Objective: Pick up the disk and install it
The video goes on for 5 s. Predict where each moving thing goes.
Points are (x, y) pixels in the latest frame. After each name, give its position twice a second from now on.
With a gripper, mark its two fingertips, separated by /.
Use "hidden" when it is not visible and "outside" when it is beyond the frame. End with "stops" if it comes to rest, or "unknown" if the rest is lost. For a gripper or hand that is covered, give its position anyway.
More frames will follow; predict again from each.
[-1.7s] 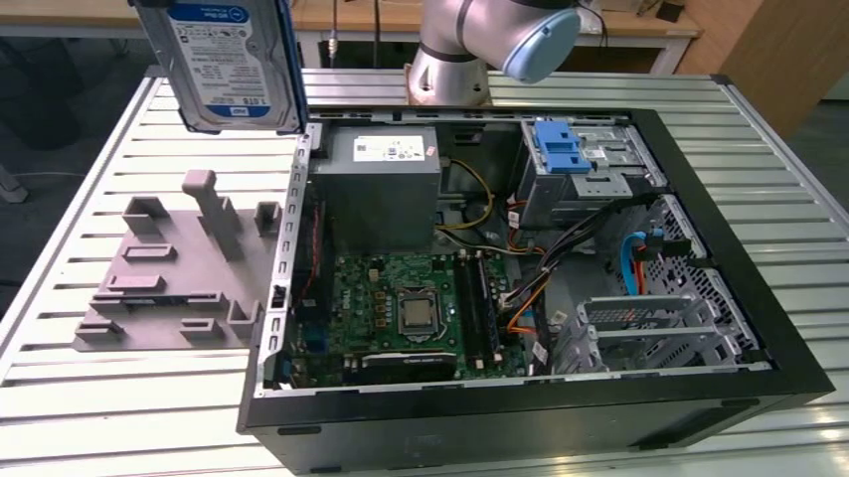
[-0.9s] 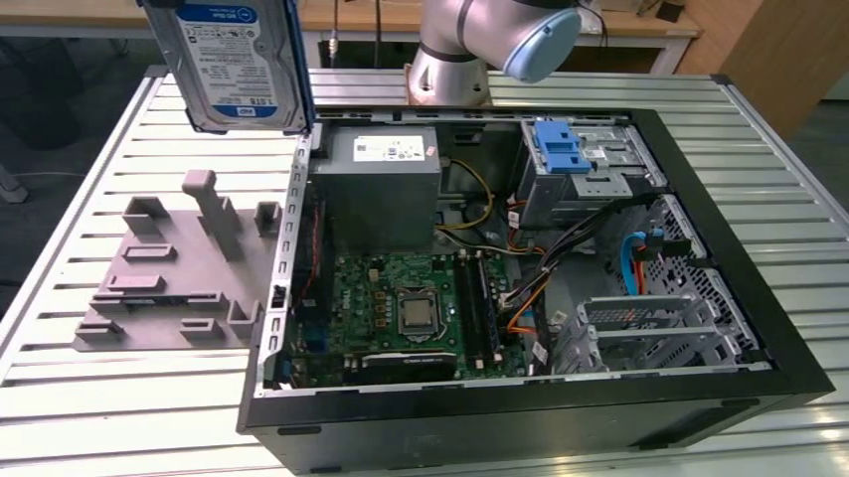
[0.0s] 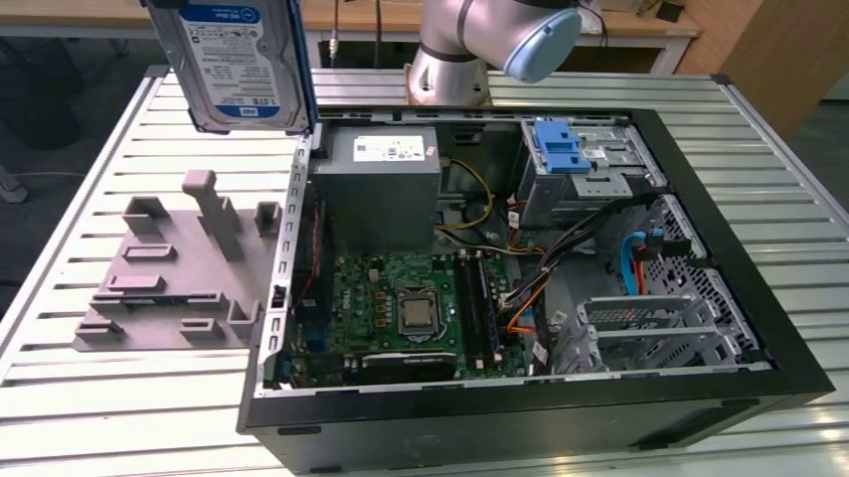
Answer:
hard drive in blue caddy: (236, 57) (244, 57) (250, 57) (255, 58) (260, 58) (264, 58) (269, 59) (273, 59) (278, 60) (281, 61) (284, 63)
gripper: outside/(180, 9) outside/(188, 9) outside/(195, 10) outside/(203, 10) outside/(209, 10) outside/(214, 10) outside/(219, 10) outside/(225, 10) outside/(228, 12) (239, 1)/(230, 17) (245, 3)/(236, 19)

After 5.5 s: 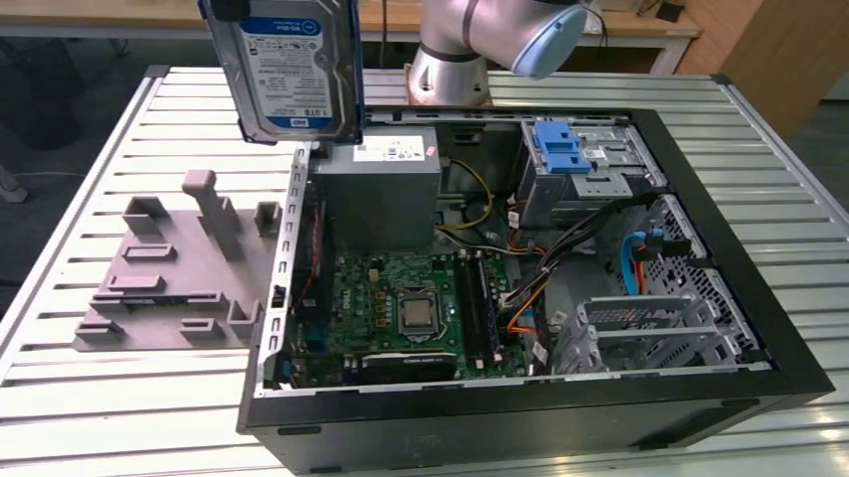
hard drive in blue caddy: (289, 65) (292, 68) (295, 71) (301, 72) (308, 72) (313, 72) (319, 73) (331, 73) (338, 74) (344, 74) (350, 74)
gripper: (250, 5)/(241, 22) (252, 11)/(243, 28) (255, 14)/(247, 31) (262, 15)/(254, 32) (269, 15)/(261, 32) (274, 16)/(266, 33) (279, 16)/(272, 33) (292, 17)/(286, 34) (300, 18)/(295, 35) (307, 18)/(302, 35) (314, 19)/(309, 36)

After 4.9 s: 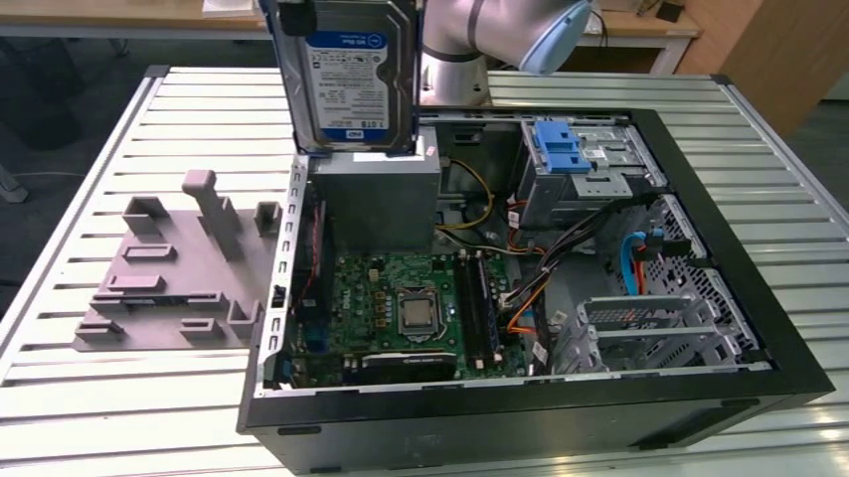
hard drive in blue caddy: (349, 74) (353, 75) (358, 76) (365, 78) (372, 82) (384, 84) (398, 86) (412, 87) (425, 89) (439, 90) (449, 91)
gripper: (313, 19)/(307, 36) (317, 19)/(312, 36) (320, 19)/(315, 36) (329, 21)/(324, 39) (336, 26)/(332, 44) (346, 30)/(343, 48) (360, 32)/(358, 50) (376, 34)/(374, 52) (390, 35)/(389, 53) (403, 36)/(403, 54) (413, 37)/(413, 55)

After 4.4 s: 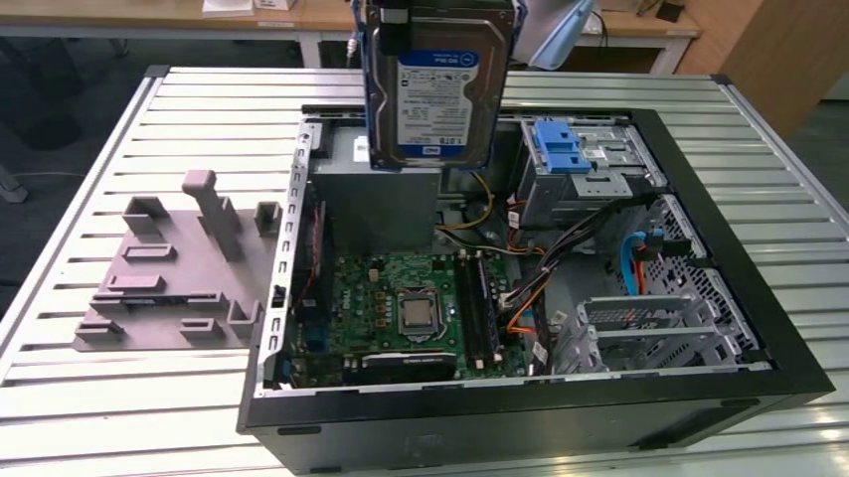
hard drive in blue caddy: (436, 90) (447, 91) (458, 91) (465, 91) (467, 91) (468, 92) (472, 92) (478, 93) (485, 95) (492, 96) (497, 100)
gripper: (401, 36)/(400, 54) (411, 37)/(411, 55) (422, 38)/(423, 56) (429, 39)/(431, 57) (430, 39)/(431, 57) (430, 39)/(431, 57) (433, 40)/(434, 58) (444, 41)/(446, 60) (458, 43)/(461, 61) stops

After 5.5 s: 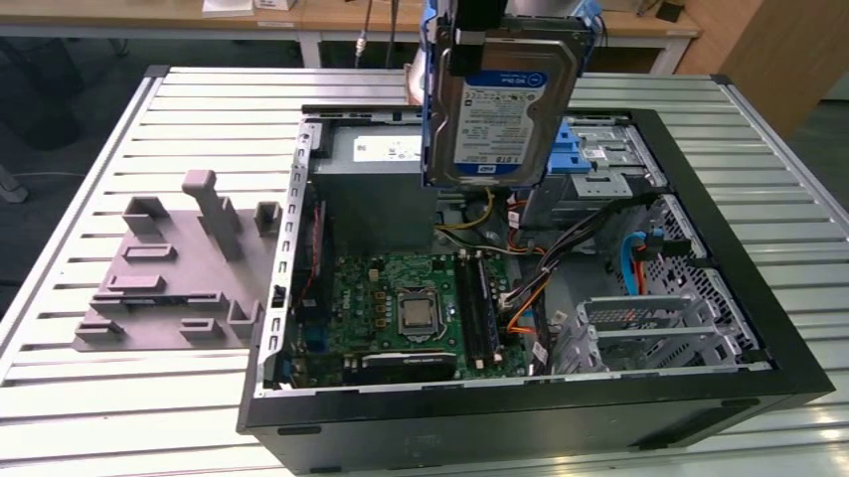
hard drive in blue caddy: (500, 107) (508, 110) (519, 112) (533, 114) (538, 118) (544, 125) (549, 130) (553, 134) (561, 135) (566, 139) (572, 145)
gripper: (463, 54)/(466, 74) (470, 56)/(474, 76) (484, 57)/(489, 77) (498, 59)/(503, 78) (503, 63)/(509, 83) (508, 69)/(514, 90) (512, 75)/(518, 96) (518, 76)/(525, 98) (526, 77)/(533, 99) (530, 81)/(537, 103) (535, 88)/(543, 111)

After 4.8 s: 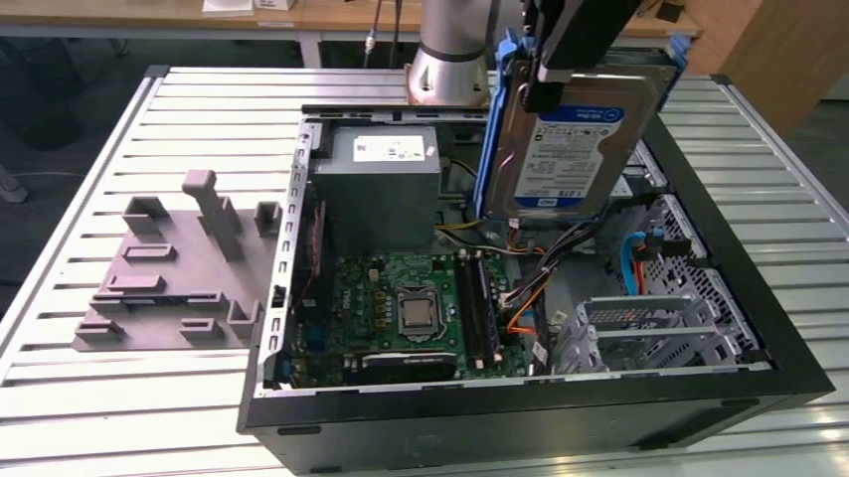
hard drive in blue caddy: (569, 143) (577, 147) (585, 151) (593, 156) (597, 164) (601, 172) (606, 180) (609, 184) (616, 189) (623, 198) (629, 205)
gripper: (533, 85)/(540, 108) (539, 90)/(547, 113) (552, 92)/(560, 115) (558, 97)/(567, 121) (562, 103)/(571, 128) (566, 112)/(576, 137) (570, 121)/(580, 147) (574, 123)/(584, 149) (580, 127)/(591, 154) (587, 135)/(598, 163) (594, 142)/(606, 171)

